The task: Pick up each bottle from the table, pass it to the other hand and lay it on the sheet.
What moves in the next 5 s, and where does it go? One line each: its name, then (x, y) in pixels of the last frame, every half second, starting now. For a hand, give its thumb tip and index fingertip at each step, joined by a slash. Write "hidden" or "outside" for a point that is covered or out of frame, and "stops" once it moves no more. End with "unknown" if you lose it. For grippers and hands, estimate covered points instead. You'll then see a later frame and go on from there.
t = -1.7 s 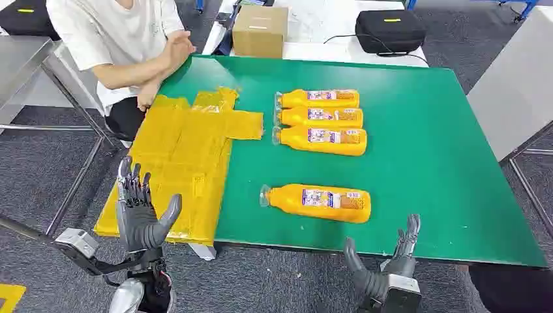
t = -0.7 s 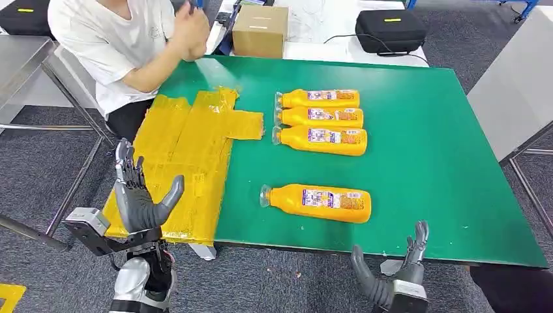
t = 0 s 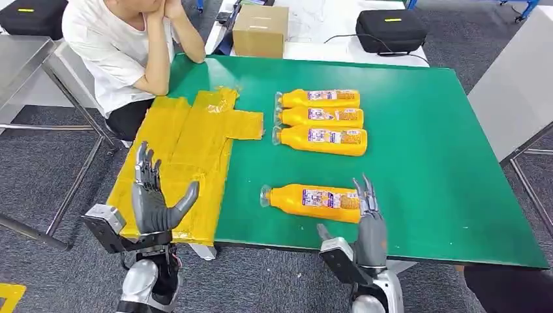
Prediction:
orange juice bottle: (316, 202) (316, 202) (316, 202) (316, 202) (316, 202) (316, 202) (317, 201) (316, 196) (312, 192) (303, 188) (295, 185)
round black and white device: hidden hidden hidden hidden hidden (534, 231) (524, 229) (524, 234) (532, 239) (539, 240) (547, 241)
left robot hand: (195, 183)/(144, 143) (202, 187)/(153, 145) (209, 190)/(162, 147) (211, 190)/(164, 147) (212, 191)/(165, 148) (212, 191)/(165, 148) (214, 189)/(169, 145) (215, 186)/(172, 141) (214, 187)/(174, 142) (215, 190)/(178, 147) (215, 194)/(182, 151)
right robot hand: (320, 226)/(355, 179) (317, 230)/(353, 184) (314, 233)/(352, 189) (314, 233)/(356, 191) (314, 233)/(356, 192) (315, 235)/(351, 191) (321, 227)/(341, 180) (328, 213)/(340, 169) (323, 211)/(333, 169) (313, 212)/(322, 173) (303, 213)/(312, 177)
human hand on the left: (151, 0)/(166, 0) (150, 2)/(164, 0) (149, 4)/(162, 0) (165, 18)/(180, 16) (194, 42)/(211, 42) (156, 2)/(175, 0) (159, 8)/(172, 0) stops
second person's hand: outside outside (549, 258)/(542, 242) (549, 260)/(541, 245) (546, 256)/(532, 240) (536, 242)/(511, 224) (522, 240)/(498, 222) (521, 246)/(501, 227) (527, 250)/(513, 231) (534, 251)/(521, 230) (540, 252)/(528, 230)

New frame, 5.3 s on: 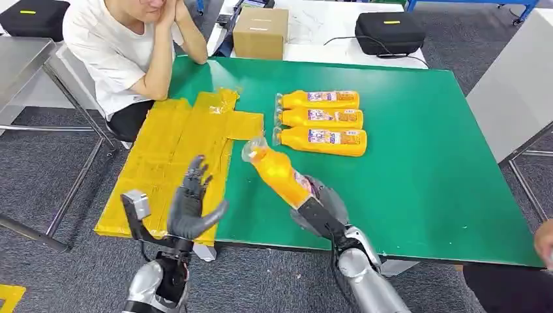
orange juice bottle: (288, 180) (283, 169) (237, 174) (229, 171) (221, 168) (215, 167) (207, 168) (191, 167) (185, 169) (189, 177) (191, 181)
left robot hand: (225, 203)/(201, 156) (252, 224)/(237, 171) (253, 208)/(226, 161) (249, 199)/(224, 156) (245, 190)/(222, 151) (241, 187)/(220, 150) (232, 187)/(216, 151) (214, 183)/(192, 151) (201, 185)/(172, 154) (197, 190)/(188, 160) (200, 188)/(196, 151)
right robot hand: (293, 213)/(304, 176) (287, 200)/(302, 163) (254, 208)/(258, 166) (244, 207)/(248, 163) (233, 206)/(238, 159) (224, 210)/(232, 156) (256, 212)/(271, 151) (318, 213)/(343, 150) (326, 227)/(358, 150) (319, 220)/(346, 142) (314, 217)/(337, 139)
human hand on the left: (161, 9)/(175, 0) (162, 6)/(175, 0) (161, 2)/(179, 0) (158, 43)/(167, 48) (155, 85)/(155, 95) (153, 110)/(148, 124) (153, 111)/(148, 124) (150, 115)/(147, 128) (147, 117)/(145, 130) (144, 112)/(145, 122) (193, 114)/(199, 124)
human hand on the right: (175, 8)/(175, 0) (175, 6)/(175, 0) (176, 10)/(174, 0) (177, 7)/(170, 0) (177, 4)/(166, 0) (179, 3)/(167, 0) (179, 3)/(175, 0) (153, 38)/(154, 40) (122, 89)/(119, 102) (126, 92)/(125, 105) (132, 93)/(134, 106)
second person's hand: (549, 264)/(536, 242) outside outside outside outside outside outside (551, 262)/(544, 250) outside outside outside

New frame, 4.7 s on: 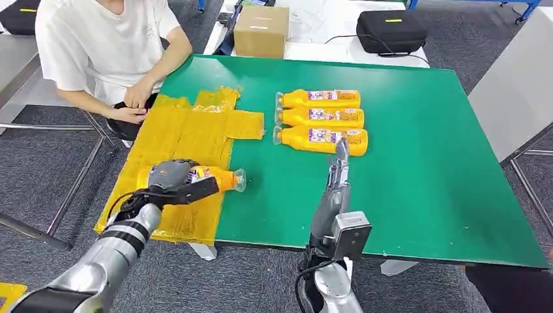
orange juice bottle: (190, 180) (191, 181) (192, 182) (187, 177) (183, 172) (180, 151) (177, 129) (175, 117) stops
orange juice bottle: (321, 139) (322, 145) (323, 150) (325, 177) (327, 203) (336, 202) (344, 201) (350, 200) (356, 203) (356, 201) (343, 189)
round black and white device: hidden hidden hidden hidden (550, 214) hidden hidden hidden hidden (546, 200) hidden
left robot hand: (195, 192)/(194, 162) (203, 185)/(197, 144) (210, 179)/(200, 125) (189, 176)/(165, 110) (168, 172)/(129, 94) (171, 178)/(133, 99) (174, 184)/(137, 104) (174, 192)/(139, 113) (172, 201)/(139, 122) (180, 205)/(150, 129) (204, 212)/(181, 141)
right robot hand: (316, 218)/(341, 139) (312, 217)/(334, 138) (308, 216)/(327, 137) (306, 226)/(322, 162) (304, 235)/(317, 186) (317, 228)/(333, 181) (329, 221)/(348, 175) (345, 217)/(365, 174) (362, 222)/(380, 185) (362, 224)/(381, 193) (343, 216)/(367, 186)
human hand on the left: (143, 110)/(145, 118) (226, 117)/(235, 128) (308, 124)/(326, 138) (238, 140)/(254, 154) (168, 156)/(183, 170) (172, 125)/(184, 134) (175, 93)/(186, 99) (178, 74)/(187, 78) (179, 75)/(188, 79) (162, 89)/(165, 95) (121, 121)/(105, 133)
human hand on the right: (127, 93)/(128, 106) (136, 94)/(138, 106) (145, 95)/(148, 105) (144, 93)/(145, 105) (143, 91)/(143, 105) (150, 57)/(149, 64) (157, 22)/(156, 24) (158, 2)/(154, 0) (153, 4)/(145, 0) (150, 18)/(142, 15) (146, 49)/(142, 53)
second person's hand: outside outside (552, 261)/(548, 248) (552, 241)/(545, 226) (552, 220)/(543, 203) outside outside outside outside (541, 209)/(537, 190) outside

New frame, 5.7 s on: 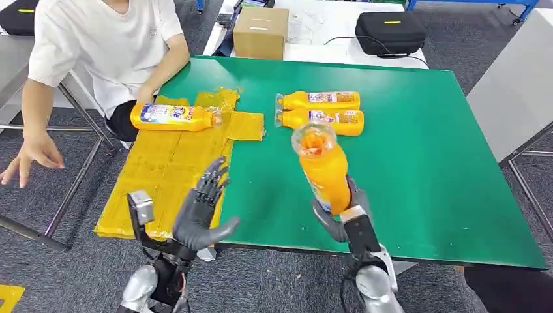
orange juice bottle: (326, 171) (286, 149) (256, 147) (242, 147) (230, 150) (214, 158) (215, 155) (225, 149) (221, 149) (181, 144) (180, 176)
left robot hand: (237, 221)/(223, 158) (259, 221)/(240, 154) (263, 209)/(237, 145) (259, 205)/(229, 140) (254, 198)/(222, 135) (247, 185)/(214, 128) (245, 176)/(207, 135) (253, 172)/(206, 138) (240, 171)/(203, 133) (191, 165)/(175, 129) (186, 187)/(185, 157)
right robot hand: (315, 204)/(347, 177) (283, 183)/(307, 148) (261, 182)/(280, 142) (252, 181)/(268, 141) (242, 184)/(255, 142) (228, 193)/(237, 149) (226, 203)/(237, 148) (225, 206)/(248, 153) (250, 225)/(264, 177) (302, 258)/(315, 214) (299, 254)/(308, 209)
human hand on the left: (63, 166)/(22, 186) (122, 140)/(82, 168) (135, 141)/(99, 173) (134, 147)/(120, 169) (126, 141)/(130, 155) (111, 121)/(118, 133) (115, 118)/(114, 131) (128, 125)/(126, 139) (132, 128)/(129, 141) (124, 124)/(122, 136) (192, 57)/(206, 62)
human hand on the right: (139, 93)/(141, 105) (138, 93)/(139, 105) (137, 93)/(138, 105) (136, 94)/(136, 106) (130, 95)/(129, 107) (118, 96)/(113, 109) (111, 96)/(106, 109) (115, 99)/(111, 114) (118, 102)/(114, 118) (116, 102)/(111, 116) (135, 91)/(137, 102)

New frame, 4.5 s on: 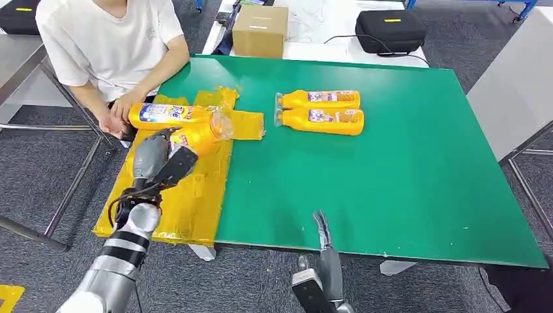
orange juice bottle: (181, 144) (180, 176) (181, 176) (182, 176) (180, 172) (169, 156) (171, 138) stops
orange juice bottle: (321, 119) (321, 119) (319, 149) (317, 178) (315, 201) (315, 201) (315, 201) (315, 196) (312, 192) (313, 181) (301, 176)
round black and white device: hidden hidden hidden hidden hidden (549, 203) (541, 209) (527, 219) (515, 220) (512, 227) hidden
left robot hand: (191, 165)/(175, 129) (186, 187)/(185, 157) (192, 168)/(173, 126) (198, 150)/(161, 95) (200, 134)/(144, 68) (193, 139)/(124, 66) (214, 175)/(160, 98) (227, 180)/(179, 105) (231, 179)/(189, 106) (235, 178)/(194, 105) (239, 181)/(203, 111)
right robot hand: (302, 258)/(315, 214) (299, 254)/(308, 209) (298, 256)/(307, 210) (297, 257)/(306, 210) (293, 260)/(305, 211) (289, 262)/(311, 209) (332, 240)/(354, 192) (335, 220)/(348, 173) (329, 209)/(340, 167) (325, 198)/(336, 168) (316, 202)/(326, 171)
human hand on the left: (124, 124)/(122, 136) (192, 57)/(206, 62) (216, 79)/(229, 85) (240, 101)/(252, 108) (238, 123)/(250, 131) (154, 138)/(169, 147) (159, 120)/(171, 135) (176, 85)/(180, 94) (177, 79)/(181, 86) stops
human hand on the right: (116, 102)/(111, 116) (135, 91)/(137, 102) (136, 92)/(138, 103) (137, 93)/(139, 104) (138, 94)/(139, 105) (136, 94)/(136, 106) (139, 82)/(137, 91) (154, 15)/(144, 15) (151, 5)/(138, 1) (150, 7)/(138, 5) (151, 8)/(139, 6)
second person's hand: outside outside outside outside outside (550, 213)/(535, 192) (539, 221)/(524, 200) (521, 230)/(505, 210) (508, 231)/(497, 212) (509, 236)/(495, 219) (536, 241)/(524, 223)

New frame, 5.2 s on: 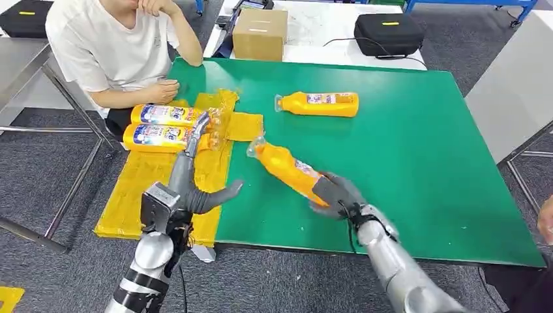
orange juice bottle: (296, 174) (304, 154) (283, 148) (254, 144) (243, 155) (231, 165) (232, 169) (241, 169) (210, 119) (218, 128) (205, 156)
left robot hand: (240, 182)/(206, 113) (251, 195)/(222, 136) (260, 208)/(234, 150) (268, 222)/(245, 161) (258, 205)/(238, 149) (248, 188)/(230, 136) (245, 191)/(219, 144) (256, 191)/(221, 152) (232, 141)/(183, 105) (216, 149)/(212, 105) (207, 171)/(213, 135)
right robot hand: (312, 205)/(321, 172) (303, 196)/(326, 163) (282, 193)/(308, 157) (259, 190)/(284, 151) (250, 199)/(273, 159) (241, 208)/(261, 167) (239, 214)/(256, 163) (240, 214)/(262, 159) (321, 194)/(349, 128) (333, 195)/(383, 124) (305, 199)/(367, 126)
human hand on the right: (151, 9)/(139, 6) (150, 5)/(138, 2) (150, 4)/(138, 2) (150, 4)/(138, 2) (150, 4)/(138, 2) (150, 4)/(138, 2) (150, 4)/(138, 2) (150, 4)/(138, 2) (150, 3)/(138, 1) (159, 3)/(149, 0) (160, 3)/(150, 0)
second person's hand: (549, 242)/(538, 225) (551, 284)/(544, 259) outside outside outside outside outside outside outside outside outside

